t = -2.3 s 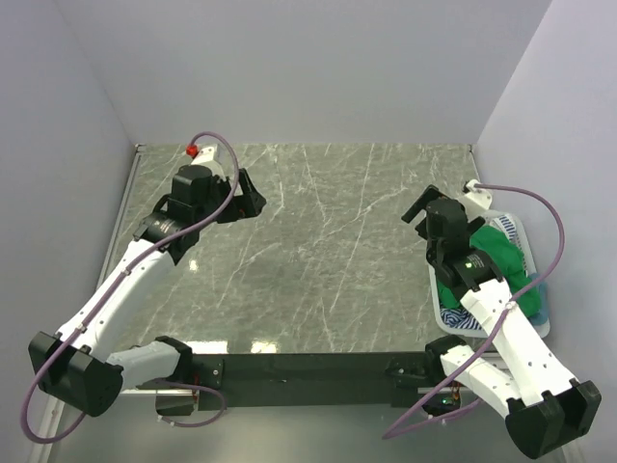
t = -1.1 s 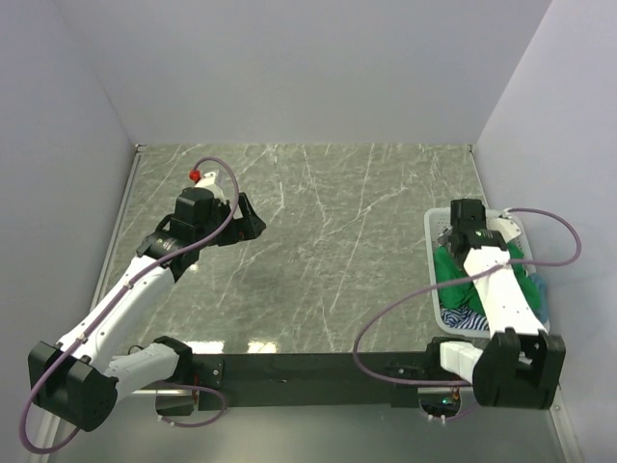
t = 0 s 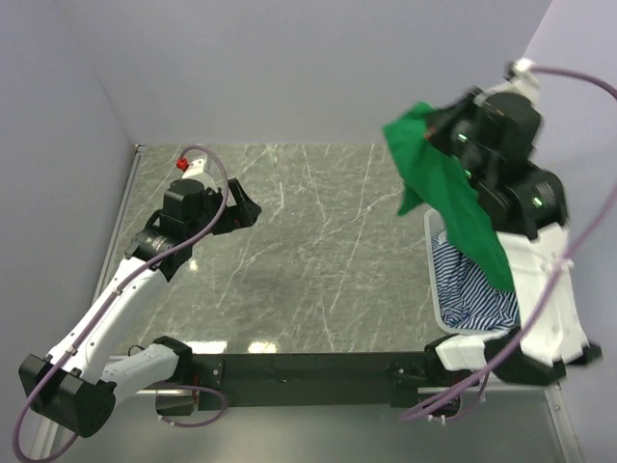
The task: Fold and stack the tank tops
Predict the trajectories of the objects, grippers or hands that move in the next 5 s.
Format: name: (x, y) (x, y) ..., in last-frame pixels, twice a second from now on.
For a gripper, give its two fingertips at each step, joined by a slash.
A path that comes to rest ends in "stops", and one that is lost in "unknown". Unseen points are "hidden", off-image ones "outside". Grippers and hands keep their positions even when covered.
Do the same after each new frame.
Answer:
green tank top: (457, 196) (352, 225) (332, 244) (332, 246) (333, 246) (333, 247) (327, 245) (313, 226) (297, 153) (292, 102) (289, 199)
robot's left gripper: (229, 215)/(259, 208) (193, 196)/(222, 179) (238, 250)/(257, 236) (269, 259)/(284, 248) (283, 251)/(290, 246) (279, 249)/(279, 249) (270, 240)/(270, 240) (242, 180)/(242, 180) (200, 100)/(200, 100) (181, 45)/(181, 45) (203, 222)/(203, 222)
robot's right gripper: (429, 114)/(429, 114) (313, 174)/(313, 174) (345, 270)/(345, 270) (350, 266)/(364, 270) (348, 287)/(362, 291) (336, 306)/(353, 310) (347, 306)/(347, 306) (368, 232)/(368, 232) (382, 92)/(382, 92) (389, 39)/(389, 39) (368, 241)/(368, 241)

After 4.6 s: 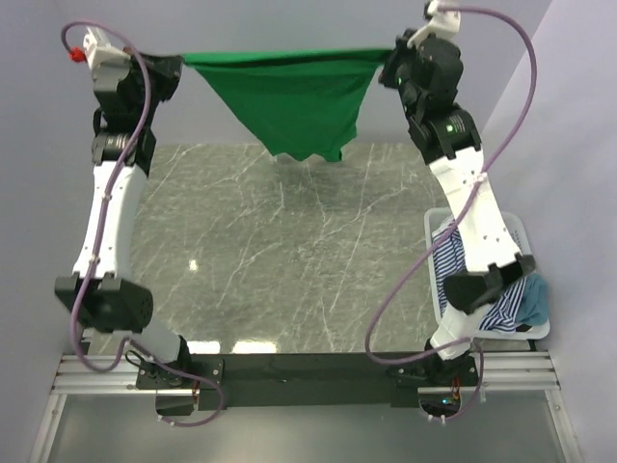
green tank top: (293, 97) (288, 225) (286, 238) (285, 239) (291, 238) (295, 238) (296, 238) (296, 238) (296, 238) (293, 248) (293, 249)
robot's left gripper: (179, 56)/(179, 56) (209, 256)/(209, 256) (215, 279)/(218, 274) (211, 252)/(220, 241) (224, 194)/(237, 186) (235, 206)/(248, 200) (236, 205)/(240, 203) (238, 205)/(238, 204) (238, 206)/(238, 206) (233, 216)/(233, 215) (229, 209)/(229, 209)
robot's right gripper: (388, 53)/(388, 53) (367, 279)/(367, 279) (356, 288)/(369, 291) (352, 295)/(357, 297) (366, 287)/(366, 287) (368, 275)/(376, 277) (255, 281)/(263, 279) (227, 307)/(238, 303) (242, 306)/(242, 306) (246, 332)/(246, 332) (252, 326)/(252, 326)

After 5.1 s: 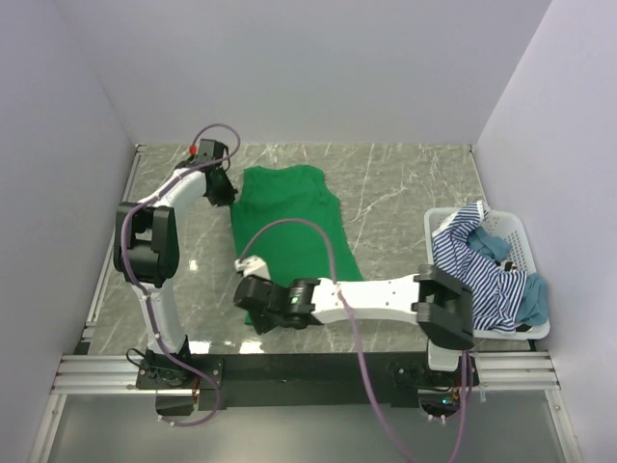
green tank top: (293, 249) (305, 247) stops
robot's left gripper: (231, 203)/(232, 203) (264, 191)/(265, 191) (276, 196)/(277, 195) (276, 196)/(283, 193) (274, 187)/(292, 180) (246, 223)/(253, 217) (249, 288)/(263, 278) (250, 306)/(264, 296) (252, 314)/(267, 305) (262, 317)/(264, 316) (263, 317)/(263, 317)
robot's right gripper: (256, 322)/(256, 322) (287, 309)/(287, 309) (297, 314)/(297, 314) (304, 317)/(306, 316) (309, 295)/(320, 295) (286, 208)/(294, 209) (285, 214)/(294, 215) (282, 212)/(291, 213) (280, 211)/(288, 212) (284, 210)/(284, 210) (284, 206)/(288, 207)

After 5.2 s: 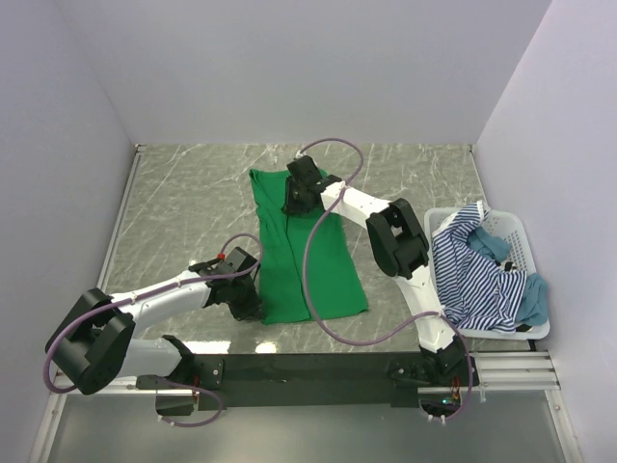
green tank top: (307, 250) (307, 250) (307, 250) (306, 251) (304, 252) (298, 261) stops
robot's left gripper: (263, 317)/(263, 317) (263, 317)/(263, 317) (263, 317)/(263, 317) (262, 318)/(262, 318) (261, 320)/(261, 320) (246, 330)/(247, 329) (270, 256)/(289, 248) (327, 211)/(344, 209) (332, 217)/(348, 217) (329, 219)/(340, 220) (331, 217)/(342, 218)
robot's right gripper: (284, 211)/(290, 212) (281, 214)/(289, 215) (281, 215)/(286, 216) (280, 206)/(280, 206) (285, 211)/(291, 212) (316, 203)/(326, 205) (356, 258)/(365, 260) (347, 298)/(356, 301) (345, 310)/(354, 312) (347, 314)/(355, 316) (344, 320)/(351, 322)

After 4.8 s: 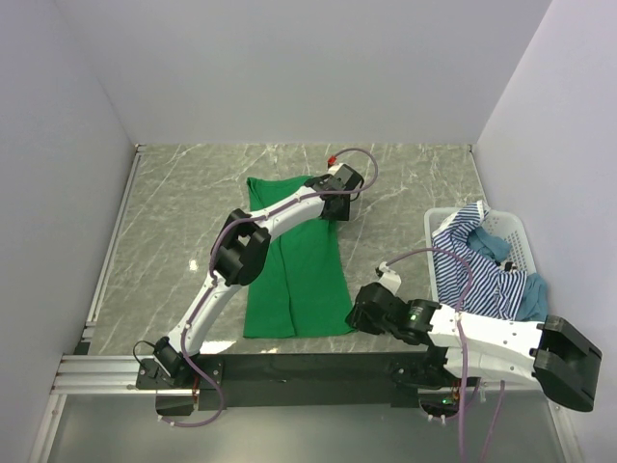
green tank top: (297, 261) (297, 261) (297, 261) (297, 261) (297, 261) (297, 261) (297, 261) (297, 261) (292, 261) (287, 259) (285, 258)
robot's left gripper: (330, 218)/(341, 218) (329, 217)/(340, 217) (333, 207)/(345, 208) (334, 216)/(345, 217) (332, 217)/(343, 218) (332, 217)/(340, 218) (336, 218)/(336, 218) (339, 211)/(339, 211) (318, 201)/(318, 201) (304, 205)/(304, 205) (294, 208)/(294, 208)
robot's right gripper: (347, 319)/(355, 322) (346, 321)/(347, 321) (346, 322)/(346, 322) (345, 321)/(345, 321) (345, 321)/(345, 321) (345, 321)/(345, 321) (345, 321)/(345, 321) (350, 323)/(350, 323) (336, 317)/(336, 317) (317, 316)/(317, 316) (302, 316)/(302, 316)

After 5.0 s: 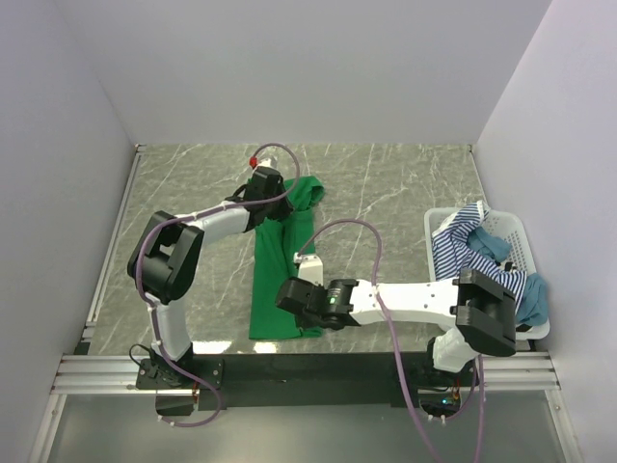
green tank top: (284, 258) (284, 258) (284, 258) (284, 258) (284, 258) (284, 258) (285, 258) (286, 259) (296, 261) (296, 266) (296, 267)
robot's left gripper: (293, 208)/(293, 208) (288, 209)/(291, 208) (277, 188)/(294, 181) (280, 227)/(280, 227) (304, 264)/(304, 264) (308, 285)/(308, 285) (306, 290)/(306, 290) (308, 291)/(308, 291) (316, 299)/(316, 299) (316, 303)/(316, 303) (312, 305)/(313, 305)
robot's right gripper: (301, 316)/(301, 316) (291, 320)/(297, 318) (297, 293)/(311, 292) (321, 207)/(332, 211) (314, 187)/(323, 190) (317, 188)/(325, 191) (319, 190)/(328, 194) (323, 185)/(323, 185) (328, 169)/(328, 169) (325, 188)/(337, 189) (332, 161)/(347, 164)

